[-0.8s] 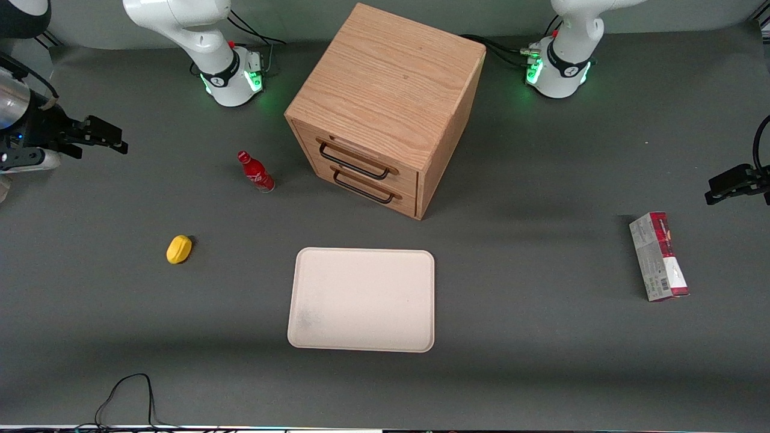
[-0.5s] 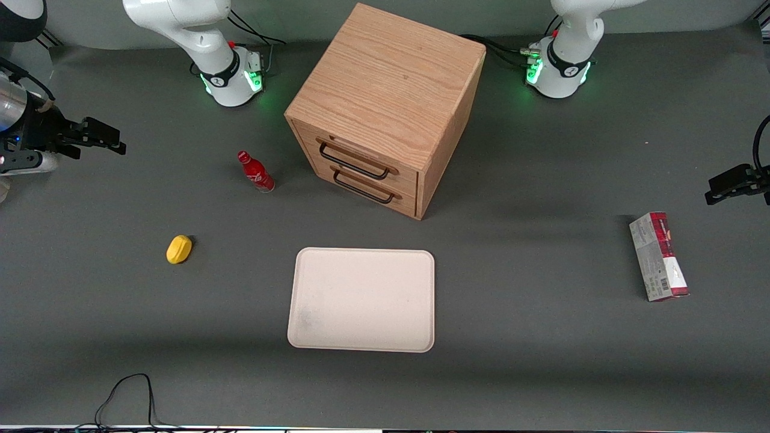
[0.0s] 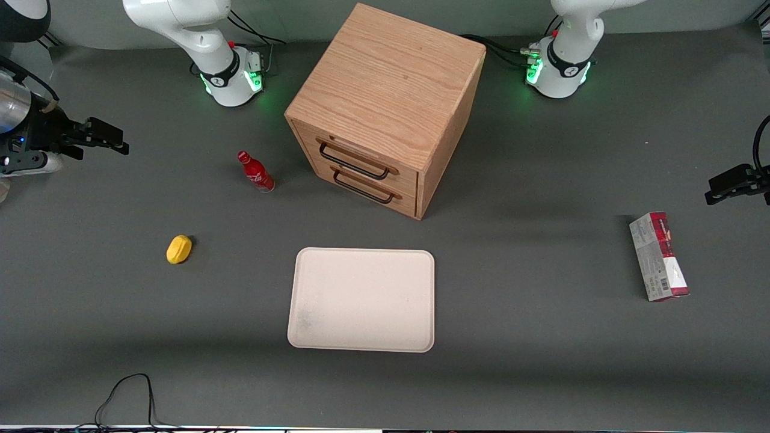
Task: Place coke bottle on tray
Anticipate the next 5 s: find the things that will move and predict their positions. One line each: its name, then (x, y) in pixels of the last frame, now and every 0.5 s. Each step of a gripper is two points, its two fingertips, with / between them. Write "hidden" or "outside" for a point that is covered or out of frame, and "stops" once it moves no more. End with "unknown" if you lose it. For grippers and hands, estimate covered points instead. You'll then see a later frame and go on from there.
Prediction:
gripper: (85, 156)/(127, 151) (111, 139)/(155, 136) (163, 126)/(208, 126) (170, 123)/(214, 123) (196, 134)/(235, 133) (216, 154)/(250, 154) (225, 161)/(258, 160) (227, 163)/(260, 162) (234, 164)/(256, 163) (243, 164)/(253, 163) (242, 163)/(253, 162)

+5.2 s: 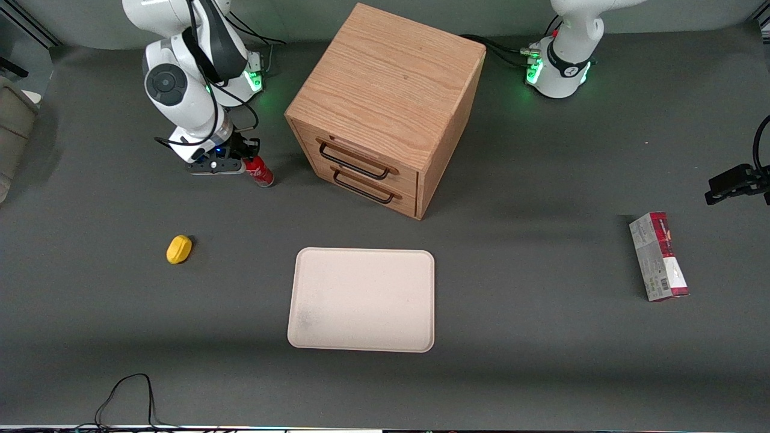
red coke bottle: (256, 168) (223, 162) (195, 174) (204, 213) (245, 283) (287, 315) (294, 318) stops
gripper: (240, 159)/(251, 159) (200, 151)/(212, 152) (162, 164)/(176, 165) (165, 202)/(179, 203) (229, 286)/(241, 290) (270, 310)/(280, 316) (277, 313)/(286, 320) (280, 314)/(289, 320) (272, 312)/(293, 327) (267, 309)/(296, 329) (259, 304)/(290, 325)

